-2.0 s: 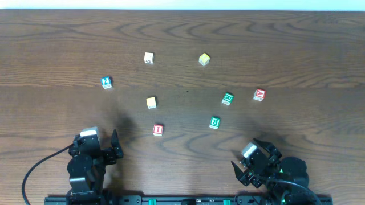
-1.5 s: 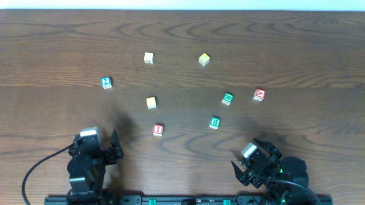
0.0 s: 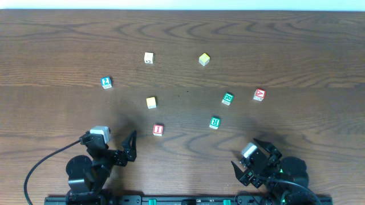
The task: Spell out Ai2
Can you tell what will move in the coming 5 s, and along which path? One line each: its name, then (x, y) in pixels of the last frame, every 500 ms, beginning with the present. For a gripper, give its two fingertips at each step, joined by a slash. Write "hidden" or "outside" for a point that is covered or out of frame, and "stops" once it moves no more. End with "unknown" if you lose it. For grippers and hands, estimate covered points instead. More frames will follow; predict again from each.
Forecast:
robot's left gripper: (111, 129)/(135, 132) (126, 127)/(149, 130) (143, 112)/(168, 119) (147, 124)/(171, 130) (145, 130)/(169, 136) (150, 129)/(174, 133) (153, 132)/(167, 135) (154, 133)/(166, 135) (155, 133)/(165, 135) (162, 121)/(170, 123) (176, 86)/(183, 87)

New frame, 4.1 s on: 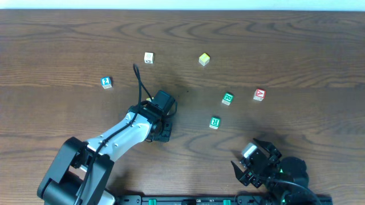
robot's left gripper: (156, 133)/(164, 135) (166, 111)/(174, 112) (174, 90)/(181, 91) (174, 97)/(181, 96) (175, 95)/(182, 95) (181, 88)/(188, 89) (184, 91)/(190, 92) (185, 93)/(192, 93) (184, 93)/(192, 93) (183, 92)/(194, 93) (183, 81)/(200, 84)

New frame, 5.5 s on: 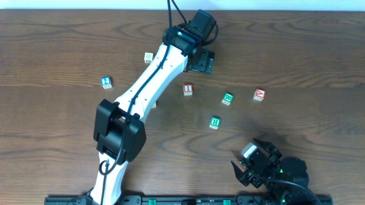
robot's left gripper: (180, 60)/(205, 66) (171, 67)/(197, 74) (113, 65)/(142, 62) (98, 96)/(124, 89) (92, 90)/(117, 81) (98, 90)/(117, 82) (98, 88)/(116, 80) (98, 88)/(114, 82) (101, 86)/(111, 83) (103, 85)/(109, 83) (109, 77)/(116, 76)
robot's right gripper: (233, 162)/(254, 141) (233, 162)/(254, 141) (233, 162)/(254, 141) (233, 156)/(255, 135) (233, 152)/(255, 131) stops

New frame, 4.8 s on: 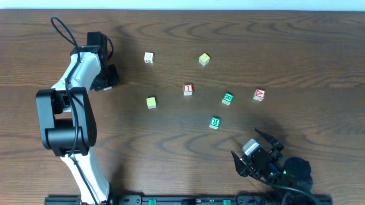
blue number 2 block: (106, 84) hidden hidden hidden hidden hidden hidden hidden hidden hidden (201, 89)
robot's left gripper: (103, 87)/(110, 85) (156, 69)/(163, 69) (190, 82)/(197, 82) (197, 93)/(203, 93) (199, 89)/(205, 89) (197, 90)/(205, 90) (196, 90)/(205, 90) (196, 92)/(205, 93) (198, 94)/(208, 94) (194, 89)/(207, 90) (137, 58)/(158, 54)
robot's right gripper: (233, 152)/(255, 131) (233, 150)/(256, 129) (246, 135)/(278, 119) (249, 133)/(283, 119) (249, 135)/(282, 121) (249, 135)/(282, 121) (249, 135)/(282, 121) (249, 135)/(282, 121) (248, 135)/(282, 121) (248, 132)/(281, 120) (234, 146)/(255, 134)

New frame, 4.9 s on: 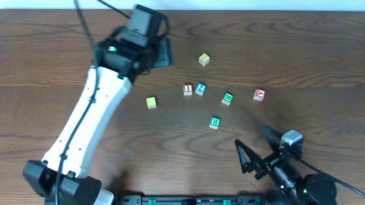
red letter A block: (259, 95) (259, 95) hidden (259, 95) hidden hidden hidden hidden hidden hidden (163, 68)
robot's left gripper: (146, 55)/(167, 52) (132, 61)/(153, 57) (131, 59)/(152, 56) (120, 58)/(144, 54) (121, 56)/(144, 52) (120, 58)/(144, 54) (121, 56)/(144, 52) (120, 56)/(143, 51) (93, 60)/(116, 54) (58, 75)/(81, 66) (62, 75)/(84, 65)
robot's right gripper: (237, 141)/(261, 128) (237, 140)/(257, 130) (243, 100)/(268, 107) (256, 92)/(279, 100) (252, 96)/(268, 100) (254, 95)/(266, 97) (254, 94)/(266, 96) (256, 95)/(263, 96) (256, 81)/(262, 81) (191, 51)/(195, 45) (171, 89)/(172, 83)

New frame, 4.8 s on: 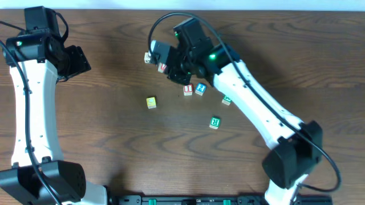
red letter A block: (163, 68) hidden hidden hidden hidden hidden hidden hidden (177, 89) (177, 89) hidden
robot's left gripper: (60, 75)/(83, 66) (63, 73)/(85, 64) (64, 70)/(87, 61) (63, 68)/(87, 58) (60, 69)/(89, 56) (60, 68)/(89, 56) stops
robot's right gripper: (165, 72)/(167, 65) (171, 90)/(172, 84) (175, 93)/(176, 87) (174, 94)/(175, 88) (178, 91)/(179, 85) (180, 93)/(181, 87) (178, 91)/(179, 85) (179, 94)/(179, 88) (178, 94)/(179, 88) (179, 96)/(180, 85) (177, 99)/(180, 76)

